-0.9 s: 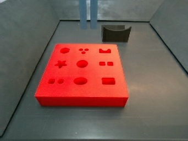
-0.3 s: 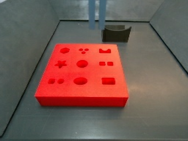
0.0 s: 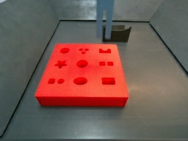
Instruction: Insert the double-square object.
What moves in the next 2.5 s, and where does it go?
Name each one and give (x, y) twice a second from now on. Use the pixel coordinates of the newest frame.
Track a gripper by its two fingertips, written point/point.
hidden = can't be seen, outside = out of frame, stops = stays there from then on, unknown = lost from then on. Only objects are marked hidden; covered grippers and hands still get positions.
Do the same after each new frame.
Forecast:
blue two-pronged double-square peg: (105, 9) (114, 25) (113, 30) (111, 36) (110, 40) (108, 48)
robot gripper: outside (105, 12)/(126, 13) (104, 18)/(124, 19) (102, 25)/(123, 26) (101, 30)/(120, 30) (100, 38)/(119, 39)

